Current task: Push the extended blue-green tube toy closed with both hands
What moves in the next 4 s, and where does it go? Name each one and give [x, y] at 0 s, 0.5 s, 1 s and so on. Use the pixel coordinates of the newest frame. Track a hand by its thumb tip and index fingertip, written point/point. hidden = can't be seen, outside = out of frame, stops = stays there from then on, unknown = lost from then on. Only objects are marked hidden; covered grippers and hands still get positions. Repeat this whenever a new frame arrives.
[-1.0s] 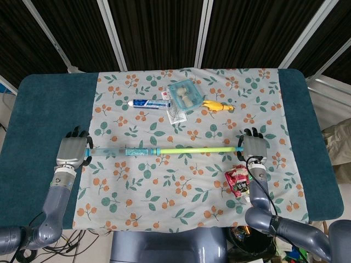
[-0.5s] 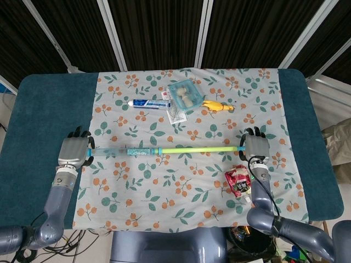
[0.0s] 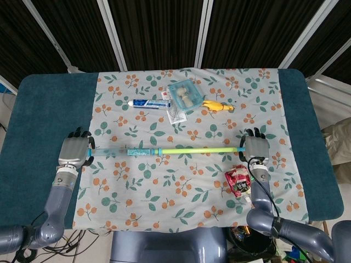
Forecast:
blue-green tube toy: [166, 151] [167, 152] [169, 153] [172, 155] [173, 156] [174, 157] [175, 158] [174, 162] [174, 163]
left hand: [92, 157]/[93, 148] [101, 157]/[102, 148] [117, 158]/[119, 149] [127, 160]/[129, 151] [131, 161]/[132, 153] [135, 161]/[137, 154] [135, 163]/[138, 146] [118, 164]/[121, 136] [80, 176]/[79, 138]
right hand: [240, 153]/[241, 147] [234, 154]/[234, 147] [223, 156]/[223, 150] [219, 158]/[219, 151] [217, 159]/[217, 153] [216, 160]/[216, 154] [218, 161]/[217, 144] [232, 160]/[231, 132] [270, 176]/[274, 140]

